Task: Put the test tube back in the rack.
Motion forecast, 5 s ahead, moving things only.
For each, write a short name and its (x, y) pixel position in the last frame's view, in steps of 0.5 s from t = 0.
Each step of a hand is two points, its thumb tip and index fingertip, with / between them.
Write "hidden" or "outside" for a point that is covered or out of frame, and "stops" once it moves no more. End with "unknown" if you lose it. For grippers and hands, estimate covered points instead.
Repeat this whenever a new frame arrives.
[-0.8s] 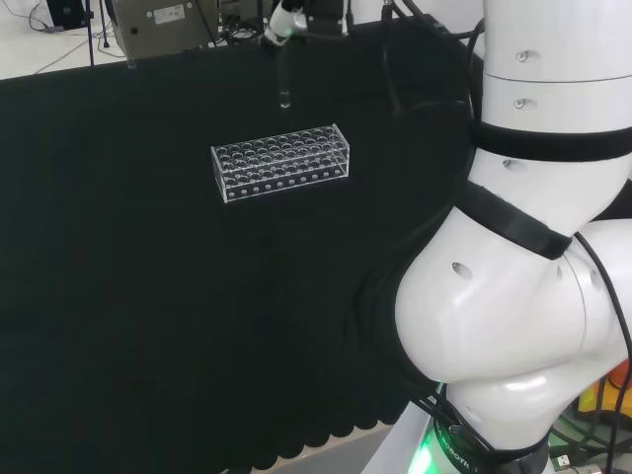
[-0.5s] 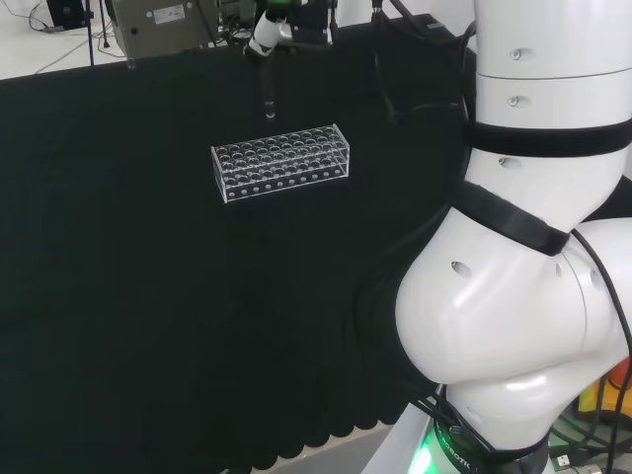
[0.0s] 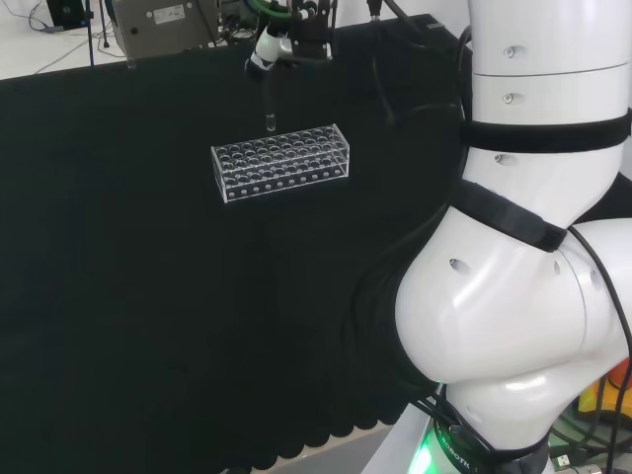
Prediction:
clear glass test tube: (268, 91) (264, 98) (260, 104) (259, 114) (263, 117) (263, 125) (262, 134) (262, 142) (263, 149) (262, 151) (257, 151)
black and white robot hand: (257, 74)/(265, 67) (253, 81)/(261, 74) (250, 88)/(257, 82) (249, 98)/(256, 92) (253, 101)/(261, 94) (253, 108)/(261, 101) (252, 118)/(260, 111) (252, 127)/(260, 120) (252, 137)/(260, 129) (249, 136)/(256, 128) (241, 121)/(241, 111)

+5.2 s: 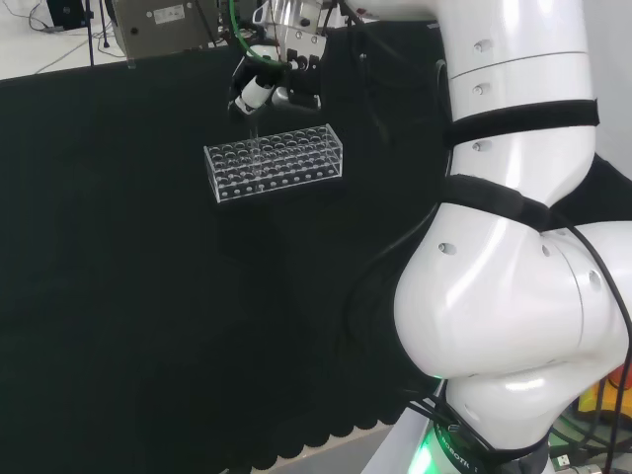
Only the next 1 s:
black and white robot hand: (238, 115)/(235, 104) (236, 93)/(232, 80) (231, 44)/(226, 31)

